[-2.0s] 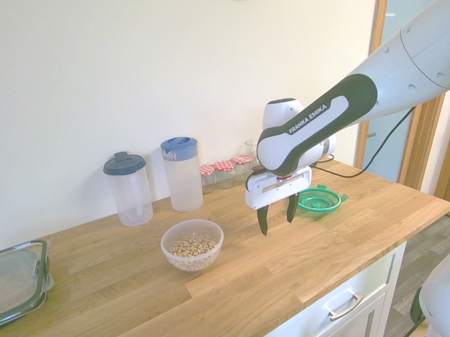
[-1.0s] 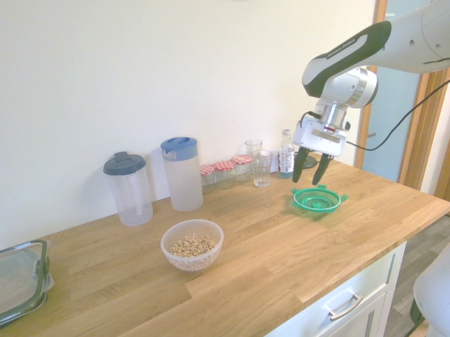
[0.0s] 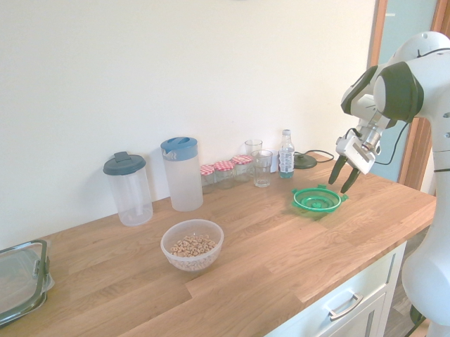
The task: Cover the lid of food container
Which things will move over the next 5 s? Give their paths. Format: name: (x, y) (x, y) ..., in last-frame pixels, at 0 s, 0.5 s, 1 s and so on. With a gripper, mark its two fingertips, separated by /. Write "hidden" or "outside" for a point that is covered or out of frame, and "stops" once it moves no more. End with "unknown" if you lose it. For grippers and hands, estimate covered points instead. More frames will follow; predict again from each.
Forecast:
green plastic lid: (318, 201) (317, 201) (317, 202) (312, 204) (308, 206) (317, 199) (323, 159) (312, 137) (294, 150) (275, 166) (248, 179)
robot gripper: (330, 184)/(342, 193) (323, 188)/(334, 196) (316, 192)/(327, 199) (316, 197)/(323, 201) (316, 201)/(319, 203) (324, 194)/(327, 195) (330, 152)/(334, 151) (318, 126)/(321, 124) (295, 136)/(299, 132) (273, 150)/(276, 145) (243, 164)/(245, 160)

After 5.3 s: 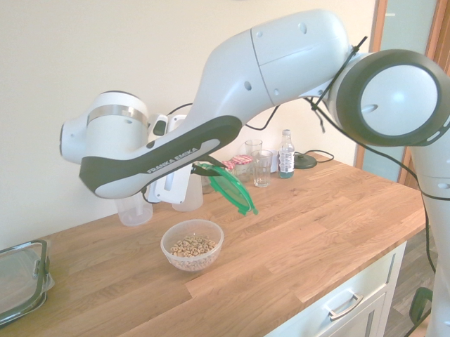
green plastic lid: (231, 188) (216, 197) (207, 206) (201, 212) (197, 216) (195, 219) (191, 224) (185, 236) (179, 251) (175, 259) (175, 260)
clear bowl of cereal: (193, 246) (193, 246) (193, 246) (192, 246) (191, 246) (190, 247) (189, 248) (185, 253) (180, 262) (175, 270) (176, 271)
robot gripper: (222, 174)/(225, 169) (207, 184)/(209, 180) (195, 198)/(197, 194) (188, 205)/(190, 200) (184, 209)/(185, 205) (181, 213)/(183, 209) (176, 223)/(178, 217) (171, 247)/(175, 226) (165, 273)/(177, 234) (157, 276)/(179, 236) (151, 244)/(182, 216)

